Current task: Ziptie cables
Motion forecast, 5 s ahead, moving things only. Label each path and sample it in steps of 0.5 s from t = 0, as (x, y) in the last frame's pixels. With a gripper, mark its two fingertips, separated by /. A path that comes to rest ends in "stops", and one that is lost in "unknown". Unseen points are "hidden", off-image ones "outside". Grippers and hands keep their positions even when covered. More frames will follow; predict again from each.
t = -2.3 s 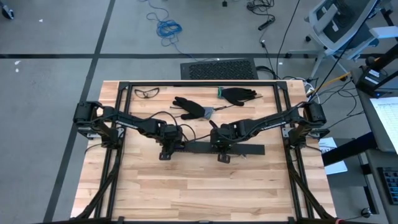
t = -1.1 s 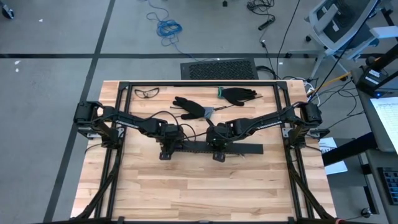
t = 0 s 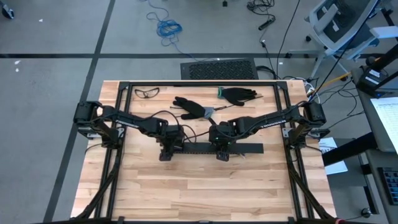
robot's left gripper: (174, 144)/(172, 156) (162, 142)/(160, 155) (167, 142)/(165, 155) (164, 142)/(163, 155) (164, 141)/(162, 154) stops
robot's right gripper: (216, 151)/(218, 141) (217, 151)/(218, 141) (217, 151)/(219, 141) (219, 151)/(220, 141) (219, 151)/(220, 141) (219, 151)/(220, 141) (214, 145)/(215, 136) (216, 141)/(216, 141) (223, 146)/(223, 146) (223, 146)/(223, 146) (216, 146)/(216, 146)

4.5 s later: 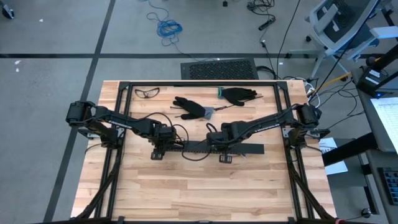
black cable duct cover: (224, 147) (224, 147) (221, 147) (217, 147) (214, 147) (213, 147) (211, 147) (223, 147) stops
robot's right gripper: (223, 146)/(223, 146) (216, 146)/(216, 146) (213, 146)/(213, 146) (209, 147)/(209, 147) (202, 147)/(202, 146) (195, 146)/(195, 146) (190, 146)/(190, 146) (199, 143)/(199, 143) (196, 145)/(196, 145) (186, 144)/(186, 144) (177, 140)/(177, 140)

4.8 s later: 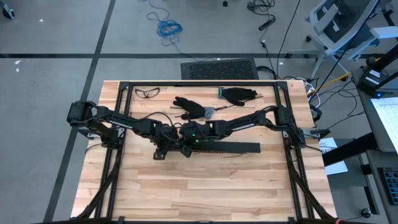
black cable duct cover: (220, 147) (220, 147) (220, 147) (220, 147) (221, 147) (216, 147) (207, 146) stops
robot's right gripper: (179, 141)/(179, 141) (179, 138)/(179, 138) (216, 143)/(216, 143) (225, 150)/(225, 150) (224, 143)/(224, 143) (218, 145)/(218, 145) (209, 143)/(209, 143) (204, 140)/(204, 140) (225, 125)/(225, 125) (241, 144)/(241, 144) (240, 146)/(240, 146)

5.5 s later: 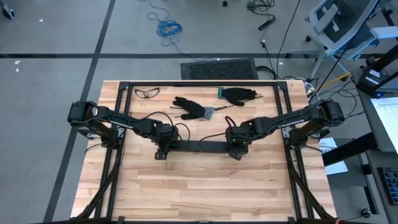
robot's left gripper: (170, 143)/(168, 151) (172, 143)/(171, 152) (172, 143)/(171, 155) (168, 148)/(168, 159) (165, 153)/(166, 165) (176, 139)/(179, 150) (176, 155)/(179, 167) (171, 148)/(175, 161) (169, 141)/(170, 155) (171, 144)/(172, 156) (171, 144)/(173, 157)
robot's right gripper: (234, 146)/(234, 146) (231, 144)/(231, 144) (231, 146)/(232, 142) (231, 145)/(232, 141) (231, 143)/(232, 138) (232, 140)/(233, 135) (233, 138)/(234, 133) (232, 138)/(233, 132) (228, 137)/(229, 132) stops

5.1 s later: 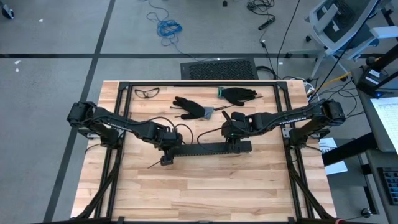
robot's right gripper: (227, 137)/(228, 132) (227, 137)/(227, 132) (234, 140)/(235, 134) (233, 139)/(234, 134) (233, 138)/(234, 133) (233, 138)/(234, 133) (235, 139)/(236, 134) (242, 144)/(243, 139) (242, 145)/(243, 140) (232, 149)/(233, 144) (236, 148)/(237, 144)

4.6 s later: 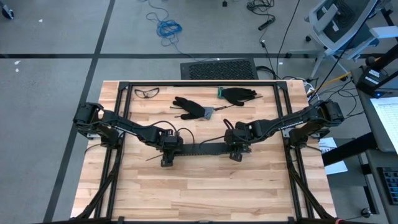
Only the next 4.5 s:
robot's left gripper: (173, 147)/(173, 156) (174, 147)/(174, 156) (174, 148)/(174, 157) (175, 149)/(174, 161) (171, 141)/(171, 155) (163, 130)/(167, 143) (159, 130)/(164, 143) (162, 130)/(167, 143) (155, 142)/(158, 155) (163, 144)/(166, 157)
robot's right gripper: (232, 149)/(233, 144) (237, 147)/(238, 144) (241, 148)/(242, 145) (239, 147)/(240, 142) (238, 147)/(239, 140) (262, 132)/(263, 129) (256, 144)/(256, 144) (251, 145)/(251, 145) stops

